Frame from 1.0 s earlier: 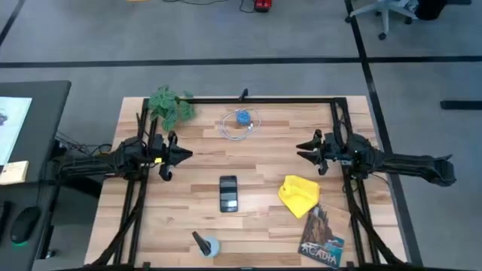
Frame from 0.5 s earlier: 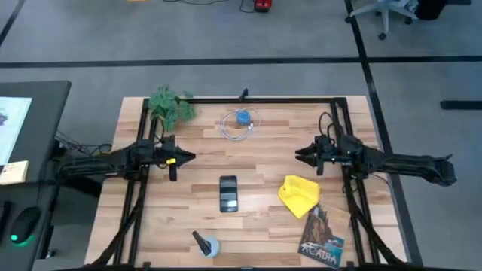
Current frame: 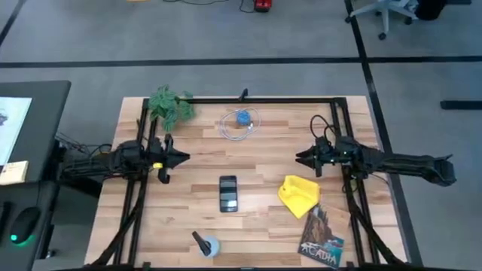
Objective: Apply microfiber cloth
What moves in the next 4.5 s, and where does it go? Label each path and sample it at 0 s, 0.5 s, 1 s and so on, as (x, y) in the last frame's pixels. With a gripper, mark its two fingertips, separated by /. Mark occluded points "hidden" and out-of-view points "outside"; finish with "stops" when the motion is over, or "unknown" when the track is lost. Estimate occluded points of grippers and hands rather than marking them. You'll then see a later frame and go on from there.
right gripper: (295, 155)/(295, 160) (296, 155)/(296, 160) (299, 157)/(300, 164) (303, 161)/(305, 170) stops

